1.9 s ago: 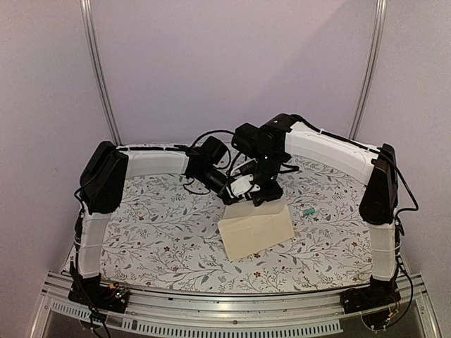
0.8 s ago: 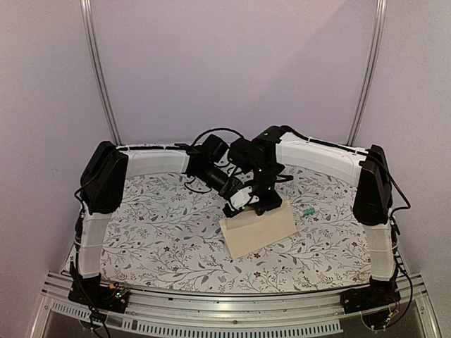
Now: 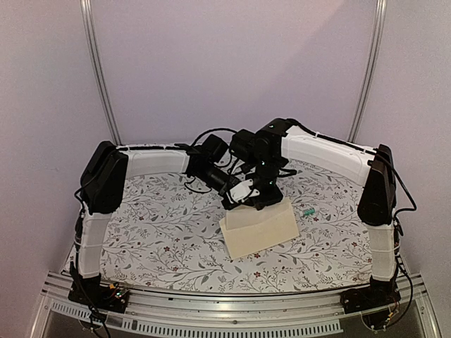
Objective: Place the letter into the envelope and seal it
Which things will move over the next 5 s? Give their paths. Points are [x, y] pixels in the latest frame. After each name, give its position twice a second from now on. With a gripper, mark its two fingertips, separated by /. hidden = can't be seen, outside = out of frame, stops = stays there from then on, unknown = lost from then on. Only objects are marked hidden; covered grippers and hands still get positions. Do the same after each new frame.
folded cream letter: [256, 215] [257, 218] [257, 220] [257, 219] [256, 222] [256, 223] [256, 224] [257, 222] [259, 221] [259, 224] [259, 226]
robot's right gripper: [260, 208]/[260, 207] [259, 209]/[259, 208] [261, 211]/[261, 211] [258, 211]/[258, 211] [258, 216]/[256, 213] [258, 220]/[257, 217] [259, 223]/[257, 218] [254, 219]/[254, 219] [261, 211]/[261, 211] [262, 213]/[262, 213] [258, 218]/[258, 218]

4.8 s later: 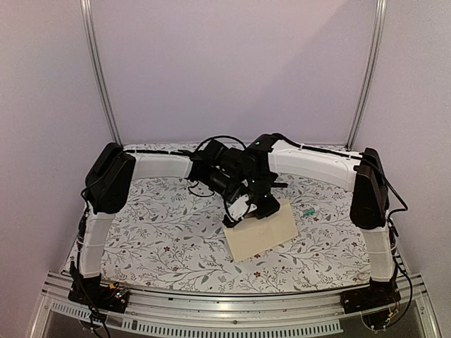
cream envelope: [259, 227] [258, 228] [258, 227] [260, 226] [261, 226] [258, 226] [256, 224] [259, 224] [261, 224] [263, 223] [256, 218]
robot's left gripper: [256, 206]/[256, 206] [256, 206]/[256, 206] [256, 205]/[256, 205] [256, 204]/[257, 203] [256, 205]/[256, 205] [253, 204]/[253, 204] [251, 201]/[251, 201] [251, 202]/[251, 202] [252, 200]/[252, 200] [250, 200]/[250, 200] [245, 197]/[245, 197]
robot's right gripper: [260, 217]/[260, 217] [256, 224]/[256, 224] [256, 223]/[256, 223] [257, 217]/[257, 217] [258, 220]/[258, 220] [257, 220]/[253, 211] [244, 217]/[239, 204] [242, 227]/[238, 214] [241, 234]/[236, 220] [242, 239]/[238, 227] [243, 235]/[238, 222]

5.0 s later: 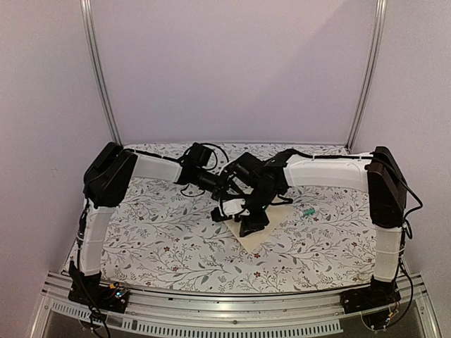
cream envelope: [256, 218] [237, 208] [230, 208] stops
green and white glue stick: [308, 212] [308, 212] [308, 212] [308, 212] [308, 212] [308, 212] [308, 212] [306, 211] [292, 207] [266, 202] [260, 198]
small glue stick cap: [316, 210] [316, 210] [316, 210] [316, 210] [316, 210] [316, 210] [316, 210] [315, 210] [301, 207] [278, 203] [272, 200]
robot's left gripper: [244, 197]/[244, 197] [223, 190]/[223, 190] [214, 193]/[234, 182] [225, 147]/[243, 145] [223, 111]/[249, 114] [225, 128]/[242, 132] [249, 161]/[261, 164] [249, 172]/[260, 175] [244, 190]/[255, 195] [248, 194]/[255, 201] [252, 196]/[256, 201]
robot's right gripper: [242, 234]/[238, 220] [253, 146]/[262, 119] [271, 132]/[286, 112] [304, 128]/[320, 115] [331, 178]/[337, 169] [330, 209]/[332, 199] [322, 213]/[321, 202] [318, 213]/[317, 208] [306, 213]/[305, 209] [278, 206]/[276, 202] [274, 202]/[272, 199]

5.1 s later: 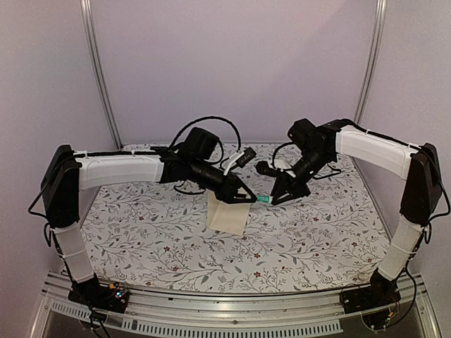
green and white glue stick: [260, 198] [259, 197] [258, 186] [255, 147] [254, 127] [258, 130] [259, 132] [261, 148] [259, 162] stops
small glue stick cap: [271, 200] [270, 199] [268, 185] [264, 143] [263, 121] [266, 123] [267, 125] [268, 137] [266, 151] stops
robot's left gripper: [252, 197]/[256, 201] [255, 198]/[257, 200] [253, 188]/[254, 189] [249, 141]/[251, 141] [250, 133]/[252, 132] [254, 132]/[256, 132] [257, 137]/[262, 136] [253, 160]/[260, 162] [257, 164]/[261, 165] [260, 168]/[263, 169] [263, 168]/[264, 169]
robot's right gripper: [273, 203]/[272, 199] [272, 203]/[271, 199] [274, 183]/[273, 175] [287, 128]/[286, 130] [274, 119]/[271, 125] [267, 121]/[266, 124] [267, 124]/[266, 125] [268, 138]/[267, 137] [265, 154]/[264, 154] stops

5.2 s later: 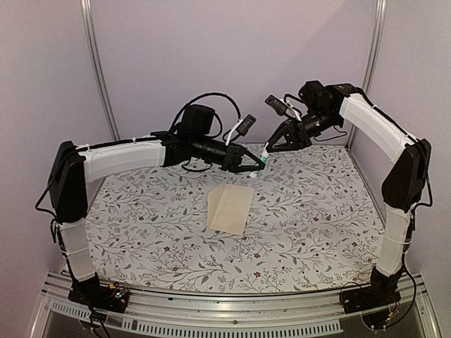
green and white glue stick: [260, 163] [252, 170] [248, 160] [243, 149] [242, 146] [242, 133] [245, 102] [258, 101] [260, 102] [260, 107] [257, 104]
small glue stick cap: [266, 147] [286, 148] [294, 175] [302, 201] [304, 209] stops
robot's left gripper: [263, 167]/[264, 168] [254, 183]/[255, 184] [244, 156]/[247, 157] [243, 148]/[246, 149] [243, 148]/[246, 149] [244, 137]/[247, 138] [246, 98]/[249, 98] [261, 101]/[264, 102] [265, 101]/[267, 102] [266, 107]/[268, 107] [267, 105]/[268, 105]
robot's right gripper: [269, 148]/[268, 147] [286, 156]/[286, 154] [299, 183]/[301, 180] [303, 202]/[305, 199] [302, 209]/[306, 203] [301, 160]/[307, 152] [279, 134]/[283, 128] [259, 121]/[263, 115] [259, 117]/[260, 116] [259, 124]/[260, 122] [272, 128]/[268, 127]

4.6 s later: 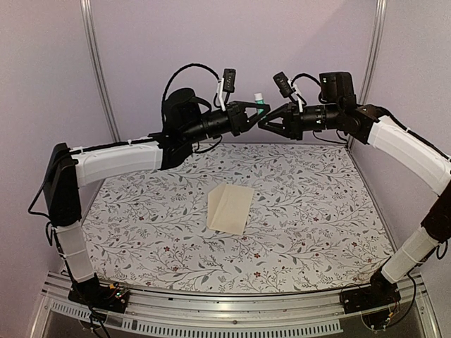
green and white glue stick: [260, 108] [256, 102] [257, 99] [258, 99] [259, 99] [264, 103] [265, 102] [262, 98] [260, 97] [257, 96] [254, 96]
robot's left gripper: [265, 107]/[268, 108] [264, 102]/[266, 103] [262, 98]/[265, 97] [263, 99]/[266, 99] [264, 98]/[267, 98] [275, 100]/[275, 101] [264, 98]/[267, 98] [266, 95]/[269, 95] [266, 95]/[269, 95] [269, 103]/[270, 104] [258, 94]/[261, 94]
robot's right gripper: [259, 125]/[260, 123] [275, 129]/[271, 129] [267, 121]/[274, 112] [260, 120]/[264, 114] [260, 117]/[261, 115] [273, 121]/[269, 121] [275, 121]/[278, 117] [262, 117]/[268, 109] [263, 114]/[264, 112] [273, 123]/[267, 122] [268, 123]/[273, 116]

